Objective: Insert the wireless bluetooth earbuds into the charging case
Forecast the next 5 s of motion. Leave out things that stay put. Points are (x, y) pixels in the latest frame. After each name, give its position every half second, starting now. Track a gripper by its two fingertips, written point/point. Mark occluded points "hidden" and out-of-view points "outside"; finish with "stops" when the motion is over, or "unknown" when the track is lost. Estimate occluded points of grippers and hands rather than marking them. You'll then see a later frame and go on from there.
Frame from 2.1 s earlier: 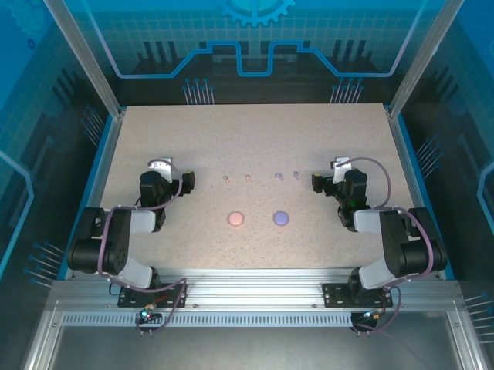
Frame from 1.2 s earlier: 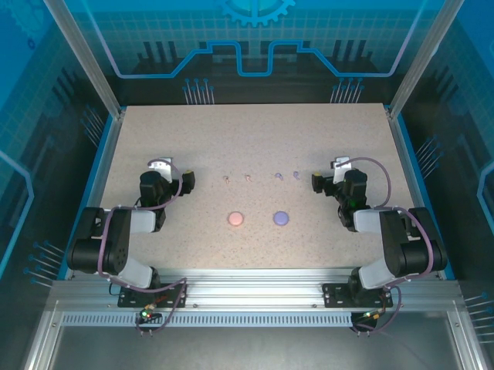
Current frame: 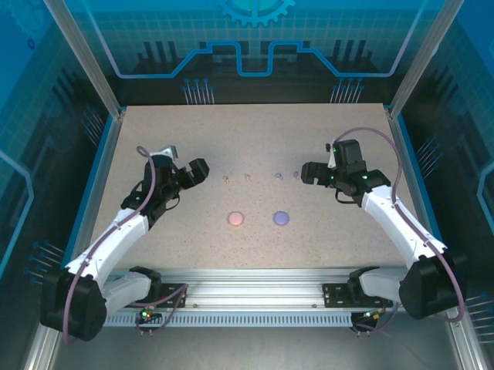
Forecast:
purple charging case: (281, 218) (281, 218) (281, 218) (281, 218) (281, 218) (282, 218) (283, 213) (291, 197) (289, 188) stops
robot's left gripper: (181, 174)/(203, 164) (198, 192)/(218, 179) (202, 192)/(221, 179) (203, 191)/(223, 179) (205, 191)/(224, 178) (205, 192)/(225, 179) (217, 182)/(235, 170) (245, 183)/(262, 175) (261, 194)/(277, 191) (269, 193)/(281, 191) (276, 189)/(285, 187)
robot's right gripper: (307, 172)/(333, 174) (278, 209)/(302, 204) (275, 220)/(294, 212) (274, 220)/(291, 213) (273, 221)/(290, 214) (274, 221)/(287, 216) (273, 210)/(286, 208) (287, 191)/(298, 197) (285, 182)/(293, 192) (283, 180)/(290, 191) (280, 181)/(287, 191)

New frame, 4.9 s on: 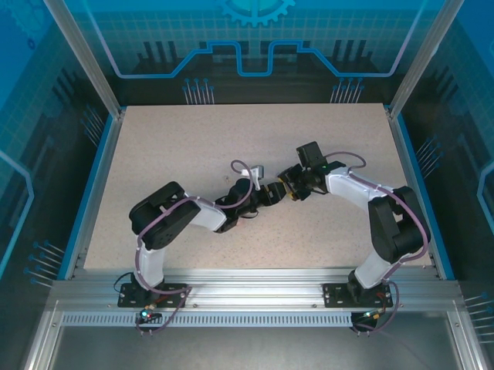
purple charging case: (286, 187) (285, 187) (284, 188) (282, 188) (278, 189) (274, 189) (272, 187) (273, 184) (273, 182) stops
robot's left gripper: (275, 189)/(285, 187) (278, 189)/(285, 187) (281, 187)/(285, 186) (281, 185)/(284, 184) (270, 185)/(272, 185) (269, 190)/(271, 190) (268, 190)/(271, 190) (269, 186)/(271, 186) (271, 182)/(273, 182) stops
robot's right gripper: (281, 181)/(287, 192) (280, 181)/(287, 191) (280, 180)/(286, 190) (279, 168)/(289, 186) (302, 165)/(316, 179) (282, 184)/(294, 188) (275, 186)/(286, 190) (282, 187)/(294, 192) (284, 187)/(292, 189) (281, 184)/(289, 186) (278, 183)/(283, 184)

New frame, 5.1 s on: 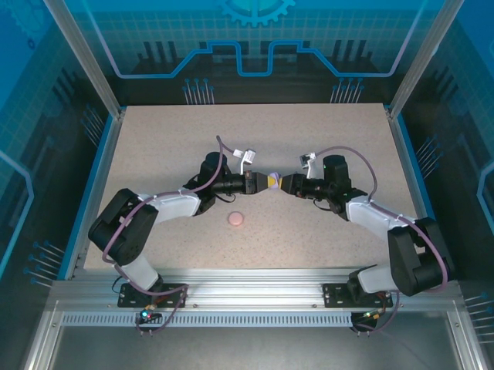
purple charging case: (274, 180) (274, 180) (276, 177) (277, 170) (278, 167) (278, 171) (276, 177) (272, 180) stops
robot's left gripper: (272, 182)/(273, 182) (272, 181)/(273, 181) (263, 180)/(275, 179) (234, 166)/(252, 163) (235, 161)/(255, 161) (254, 172)/(268, 179) (257, 181)/(269, 189) (262, 180)/(270, 185) (264, 182)/(270, 186) (266, 183)/(270, 185) (268, 185)/(271, 186)
robot's right gripper: (278, 182)/(282, 184) (278, 182)/(279, 182) (281, 179)/(281, 179) (283, 172)/(283, 172) (287, 164)/(287, 164) (286, 169)/(286, 169) (282, 174)/(282, 174) (277, 178)/(278, 178) stops

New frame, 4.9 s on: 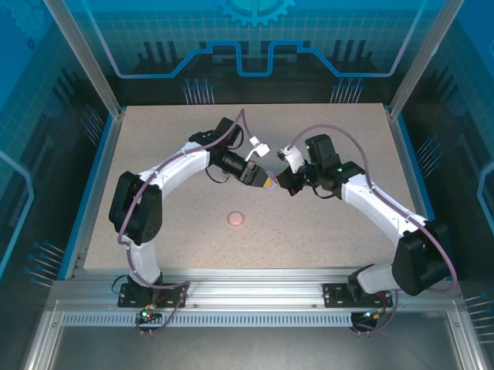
purple charging case: (271, 180) (271, 180) (272, 178) (261, 165) (245, 151) (251, 137) (241, 126) (243, 125) stops
robot's left gripper: (268, 184)/(271, 186) (268, 185)/(270, 186) (269, 182)/(271, 183) (259, 170)/(262, 171) (245, 157)/(249, 160) (251, 141)/(255, 145) (241, 131)/(246, 134) (243, 130)/(248, 134) stops
robot's right gripper: (277, 178)/(277, 178) (277, 178)/(277, 178) (281, 172)/(292, 165) (301, 160)/(315, 159) (298, 170)/(311, 173) (273, 173)/(285, 173) (274, 170)/(285, 169) (273, 173)/(283, 172) (274, 175)/(284, 173) stops

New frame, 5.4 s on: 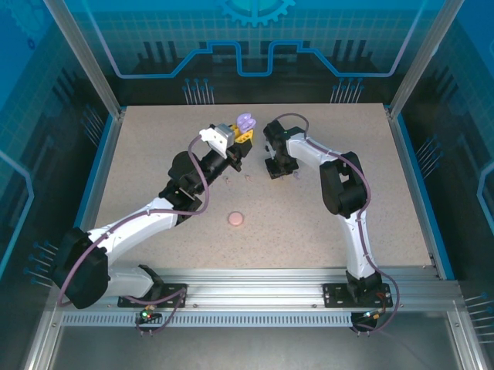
purple charging case: (245, 123) (246, 121) (247, 121) (251, 125) (260, 133) (273, 136) (280, 133) stops
robot's left gripper: (246, 127)/(251, 130) (247, 125)/(251, 129) (248, 126)/(252, 129) (248, 126)/(253, 130) (254, 138)/(259, 141) (272, 139)/(277, 143) (279, 136)/(283, 140) stops
robot's right gripper: (275, 176)/(281, 175) (275, 166)/(280, 165) (276, 162)/(282, 161) (282, 142)/(287, 141) (289, 129)/(295, 128) (292, 120)/(299, 119) (285, 126)/(291, 124) (282, 132)/(288, 130) (280, 133)/(286, 131) (281, 133)/(287, 131) (281, 128)/(287, 127)

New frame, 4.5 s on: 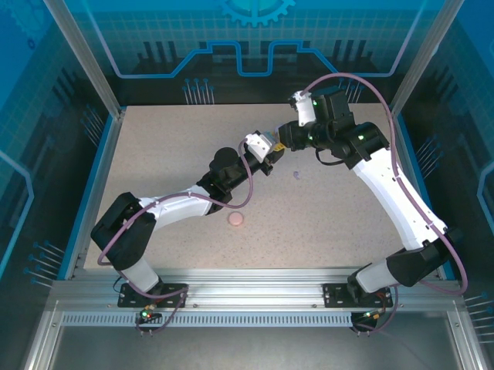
purple charging case: (281, 134) (281, 134) (281, 134) (281, 135) (281, 135) (273, 134) (266, 133) stops
purple earbud: hidden hidden hidden hidden (281, 135) (273, 135) (266, 134) stops
robot's left gripper: (280, 137)/(284, 141) (280, 137)/(284, 141) (280, 137)/(284, 141) (280, 137)/(284, 141) (280, 138)/(284, 142) (273, 141)/(277, 145) (264, 137)/(269, 141) stops
robot's right gripper: (281, 133)/(287, 131) (281, 128)/(287, 127) (280, 130)/(286, 129) (278, 134)/(284, 132) (284, 119)/(300, 117) (312, 135)/(327, 140) (294, 165)/(305, 168) (293, 167)/(302, 169) (293, 171)/(301, 172) stops

